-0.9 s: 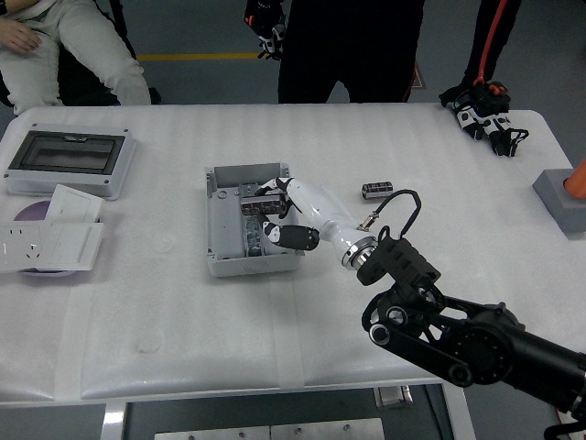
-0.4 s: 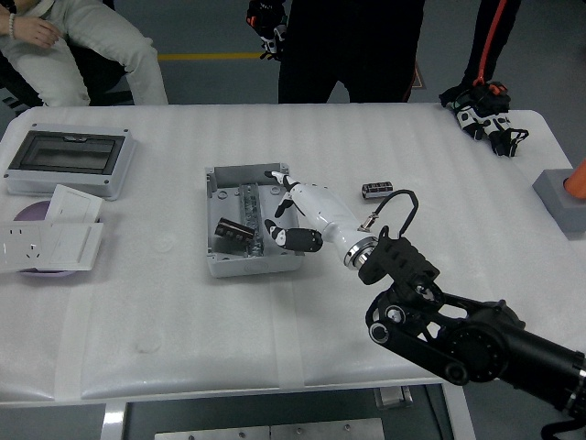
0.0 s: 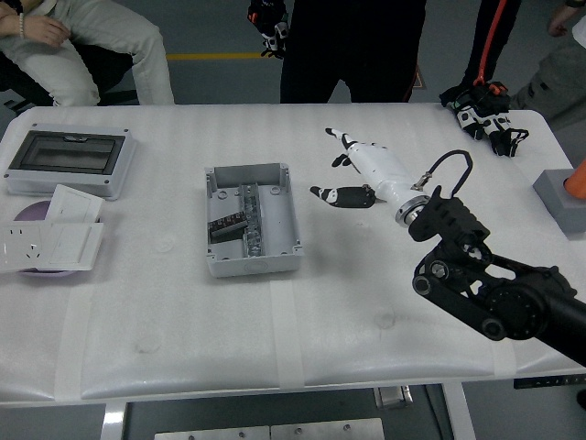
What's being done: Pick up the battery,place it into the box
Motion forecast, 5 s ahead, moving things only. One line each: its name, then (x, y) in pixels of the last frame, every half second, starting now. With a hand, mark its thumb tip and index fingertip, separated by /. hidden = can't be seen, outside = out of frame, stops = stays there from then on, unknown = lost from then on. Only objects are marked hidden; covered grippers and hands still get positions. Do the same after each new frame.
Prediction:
black cylindrical battery: hidden (377, 190) (378, 190) (378, 192) (378, 194) (379, 194) (379, 189) (372, 178) (346, 168) (285, 197) (243, 238)
white five-fingered robot hand: (310, 189)/(326, 130) (373, 191)/(384, 145) (370, 205)/(379, 172) (369, 212)/(377, 185) (370, 212)/(378, 186) (373, 207)/(380, 186) (373, 198)/(378, 181) (365, 187)/(372, 165) (336, 178)/(346, 153) (283, 180)/(290, 158) (282, 173)/(298, 127)
gloved human hand on the left: (283, 51)/(265, 55) (297, 42)/(279, 47) (286, 34)/(270, 34) (278, 29)/(261, 27) (271, 31)/(254, 31) (273, 33)/(256, 32) (278, 28)/(261, 28) (278, 23)/(261, 21) (279, 19)/(262, 17) (279, 19)/(262, 17) (278, 23)/(260, 22)
gloved human hand on the right: (478, 138)/(499, 154) (478, 137)/(499, 154) (465, 124)/(485, 140) (455, 108)/(471, 124) (450, 101)/(466, 119) (446, 96)/(464, 119) stops

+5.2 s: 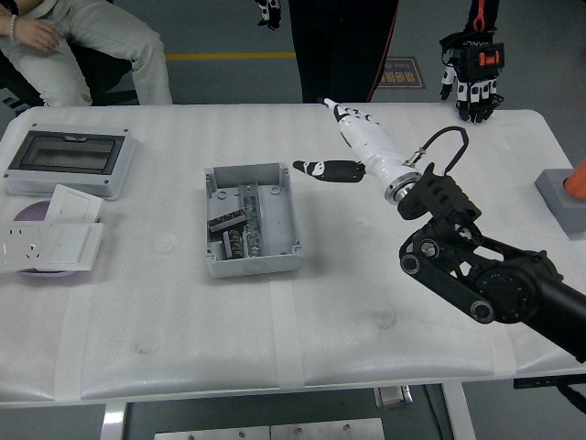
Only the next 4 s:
white five-fingered robot hand: (293, 164)/(320, 99) (405, 98)/(455, 47) (464, 100)/(512, 62) (493, 103)/(539, 74) (503, 105)/(547, 80) (508, 104)/(551, 82) (520, 99)/(563, 78) (536, 93)/(579, 73) (537, 91)/(580, 71)
gloved human hand on the left: (278, 25)/(260, 24) (255, 42)/(241, 66) (257, 164)/(242, 185) (261, 242)/(245, 254) (254, 248)/(236, 256) (251, 249)/(233, 257) (249, 250)/(231, 256) (250, 248)/(230, 256) (256, 250)/(233, 257)
gloved human hand on the right: (443, 99)/(463, 119) (439, 96)/(461, 110) (413, 53)/(424, 64) outside outside outside outside outside outside

